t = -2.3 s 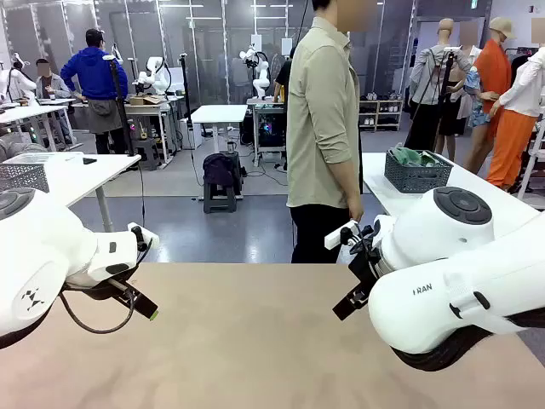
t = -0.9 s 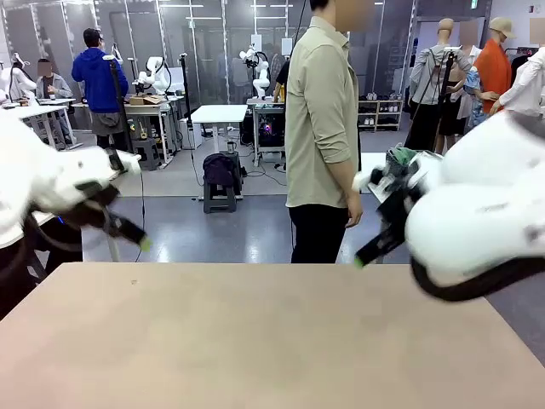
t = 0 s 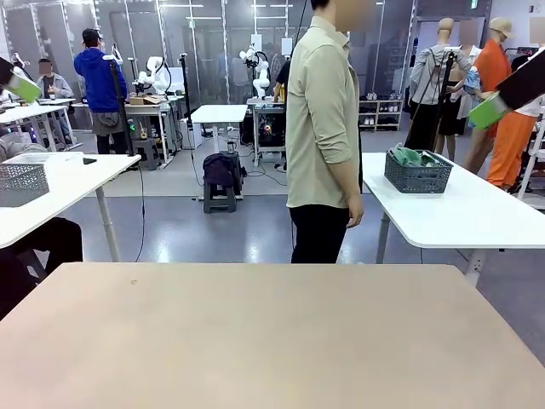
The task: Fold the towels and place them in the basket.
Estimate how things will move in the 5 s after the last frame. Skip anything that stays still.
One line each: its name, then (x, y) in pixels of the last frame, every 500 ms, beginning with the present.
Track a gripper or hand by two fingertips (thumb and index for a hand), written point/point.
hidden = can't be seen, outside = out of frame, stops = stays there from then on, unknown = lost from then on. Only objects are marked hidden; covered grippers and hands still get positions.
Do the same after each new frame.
dark gray perforated basket: (418, 171) (418, 171) (418, 171) (418, 171) (418, 171) (418, 171) (418, 171) (418, 171) (418, 171) (418, 171) (419, 149)
light blue towel: (421, 166) (421, 166) (421, 166) (421, 166) (421, 166) (421, 166) (421, 166) (421, 166) (421, 166) (421, 166) (418, 146)
green towel: (412, 159) (412, 159) (412, 159) (412, 159) (412, 159) (412, 159) (412, 159) (412, 159) (412, 159) (412, 159) (408, 143)
hand on the left: (359, 222)/(347, 228) (359, 222)/(347, 228) (358, 221)/(347, 227) (356, 219)/(345, 225) (354, 217)/(343, 223) (353, 216)/(341, 222) (350, 213)/(339, 218) (363, 195)/(354, 202) (417, 165)/(416, 176) (430, 159)/(432, 175) (428, 139)/(428, 153)
robot's left gripper: (39, 98)/(10, 91) outside outside outside outside outside outside outside stops
robot's right gripper: (515, 100)/(474, 119) outside/(542, 86) outside outside outside outside outside outside stops

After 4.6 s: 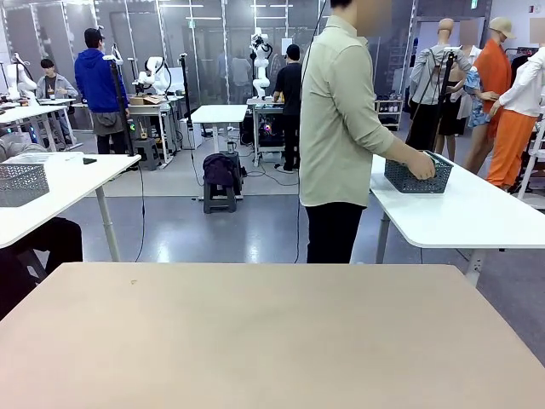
dark gray perforated basket: (418, 171) (419, 144) (421, 129) (420, 122) (418, 126) (416, 132) (424, 150) (449, 183) (494, 203) (502, 205) (503, 205)
light blue towel: (421, 166) (417, 141) (413, 129) (402, 137) (402, 150) (406, 160) (409, 165) stops
green towel: (412, 159) (407, 139) (404, 133) (405, 130) (399, 136) (391, 148) (386, 155) hidden (386, 155) hidden (386, 155)
green towel: hidden hidden hidden (408, 113) hidden hidden hidden hidden (399, 157) hidden (399, 157)
gray-blue towel: hidden hidden hidden (391, 143) (389, 151) (386, 160) (385, 165) stops
hand on the left: (430, 159)/(433, 176) (428, 134)/(427, 148) (425, 120)/(426, 129) (425, 115)/(429, 121) (426, 117)/(431, 123) (427, 121)/(434, 127) (436, 135)/(444, 143) (455, 166)/(466, 178) (395, 222)/(394, 232) (357, 224)/(351, 234) (350, 224)/(341, 234)
hand on the right: outside (399, 115)/(406, 115) (396, 114)/(404, 113) (394, 112)/(401, 110) outside outside outside (406, 158)/(416, 162) (448, 176)/(464, 176) (428, 181)/(443, 180) (389, 176)/(399, 175)

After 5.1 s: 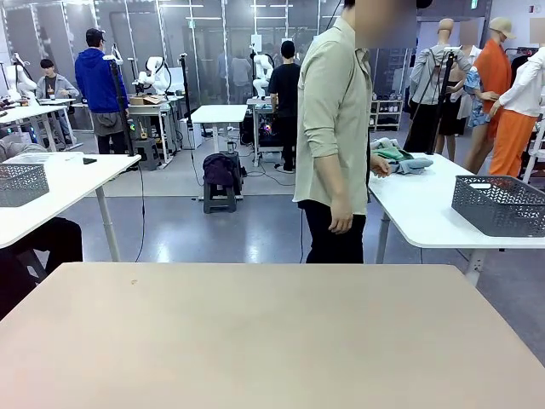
light blue towel: (409, 165) (409, 165) (413, 155) (411, 139) (367, 166) (330, 185) (260, 216) (244, 222) (253, 322) (257, 344) (258, 345)
hand on the left: (350, 223)/(341, 233) (376, 208)/(370, 218) (397, 173)/(393, 184) (420, 111)/(426, 118) (378, 155)/(378, 167) (323, 160)/(324, 173) (228, 199)/(227, 210) (171, 162)/(175, 187) (185, 254)/(188, 274) (206, 269)/(200, 280) (218, 264)/(210, 271)
hand on the right: (381, 175)/(389, 173) (399, 159)/(410, 153) (410, 138)/(417, 133) (405, 100)/(412, 96) (380, 121)/(385, 130) (327, 132)/(328, 139) (291, 165)/(290, 173) (313, 175)/(318, 183) (317, 254)/(321, 266) (322, 258)/(332, 270) (327, 231)/(334, 241)

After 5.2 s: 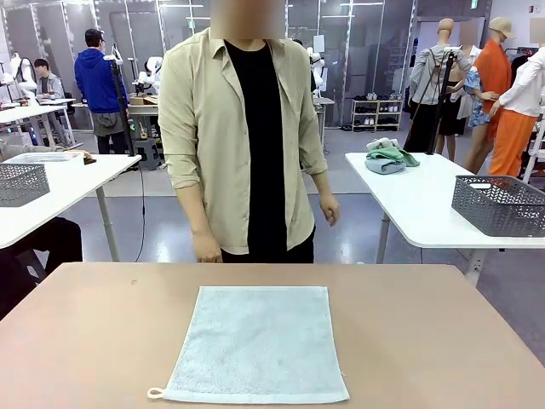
green towel: (386, 155) (386, 155) (386, 155) (386, 155) (386, 155) (386, 154) (386, 153) (378, 154) (371, 154) (374, 150) (388, 145)
hand on the left: (220, 262)/(213, 269) (249, 259)/(241, 266) (290, 242)/(282, 251) (329, 212)/(320, 221) (339, 204)/(329, 212) (341, 201)/(331, 209) (342, 198)/(333, 206) (360, 165)/(357, 175) (378, 133)/(380, 143) (401, 114)/(405, 124) (420, 114)/(423, 124)
hand on the right: (329, 216)/(332, 226) (331, 199)/(335, 209) (347, 173)/(352, 181) (363, 140)/(371, 139) (370, 131)/(378, 130) (375, 128)/(383, 128) (381, 125)/(387, 127) (379, 119)/(387, 120) (377, 113)/(386, 113) stops
robot's left gripper: outside outside (1, 112)/(1, 91) (68, 181)/(92, 153) (78, 209)/(108, 179) (78, 209)/(108, 179) (108, 230)/(133, 201) (144, 306)/(165, 276) (144, 354)/(166, 320) (144, 378)/(164, 339) (147, 375)/(166, 336)
robot's right gripper: outside outside (513, 76)/(511, 101) (425, 147)/(443, 183) (405, 185)/(428, 224) (406, 184)/(429, 223) (391, 203)/(410, 240) (366, 277)/(376, 314) (361, 326)/(370, 370) (350, 354)/(359, 402) (347, 359)/(358, 407)

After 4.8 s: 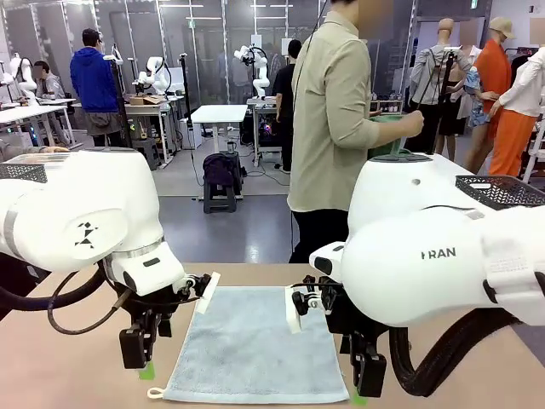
green towel: (387, 145) (390, 145) (394, 151) (412, 150) (435, 150) (406, 180) (405, 181) (404, 182) (407, 181) (408, 185) (409, 187)
hand on the left: (419, 114)/(422, 124) (423, 115)/(425, 124) (420, 116)/(425, 126) (434, 112)/(438, 120) (440, 117)/(444, 126) (407, 160)/(406, 172) (408, 164)/(406, 175) (408, 168)/(405, 179) (431, 174)/(429, 183) (440, 183)/(438, 192) (441, 190)/(439, 199)
hand on the right: (375, 115)/(382, 113) (385, 111)/(392, 107) (392, 112)/(399, 108) (408, 111)/(415, 107) (416, 107)/(423, 104) outside outside (379, 151)/(386, 150) (399, 154)/(406, 154) outside outside
robot's left gripper: (147, 375)/(166, 336) (147, 376)/(166, 337) (148, 401)/(166, 358) outside/(173, 376) outside/(174, 376) outside/(173, 376) outside/(174, 376) outside/(174, 378) outside/(177, 375) (165, 407)/(175, 379) (168, 403)/(175, 383)
robot's right gripper: (347, 359)/(358, 407) (347, 359)/(357, 407) (336, 361)/(344, 407) (336, 374)/outside (335, 377)/outside (336, 380)/outside (338, 382)/outside (338, 384)/outside (338, 382)/outside (337, 385)/outside (337, 387)/(340, 407)

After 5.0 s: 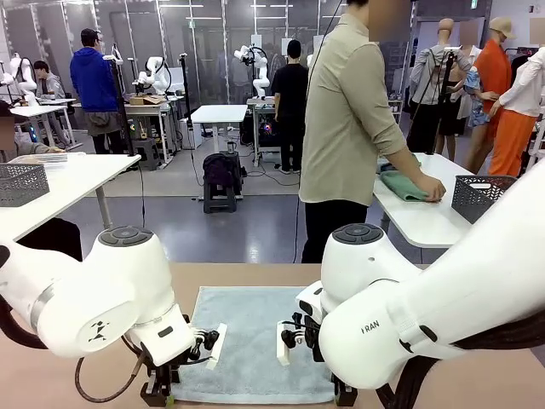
light blue towel: (258, 345) (257, 346) (257, 347) (257, 347) (257, 333) (256, 318) (257, 313) (257, 309) (258, 305) stops
green towel: (409, 187) (408, 186) (408, 185) (404, 179) (404, 175) (410, 174) hidden hidden hidden hidden hidden
hand on the left: (441, 190)/(439, 199) (434, 189)/(431, 198) (409, 177)/(405, 187) (392, 173)/(386, 185) (394, 167)/(389, 178) (409, 158)/(407, 168) outside outside outside outside outside
hand on the right: outside (382, 169)/(389, 171) (376, 167)/(383, 169) (385, 156)/(394, 156) (391, 153)/(399, 151) (394, 151)/(403, 153) outside outside outside outside outside
robot's left gripper: (168, 403)/(175, 383) (172, 392)/(172, 390) (172, 392)/(173, 389) (172, 392)/(173, 389) (172, 367)/(173, 363) (168, 327)/(169, 323) (170, 297)/(171, 295) (175, 286)/(175, 284) (175, 287)/(176, 284) (182, 277)/(183, 274) (189, 274)/(191, 272)
robot's right gripper: (337, 387)/(340, 407) (338, 395)/(338, 396) (337, 393)/(337, 395) (337, 393)/(337, 395) (337, 374)/(337, 376) (337, 333)/(338, 335) (339, 299)/(339, 301) (337, 290)/(338, 292) stops

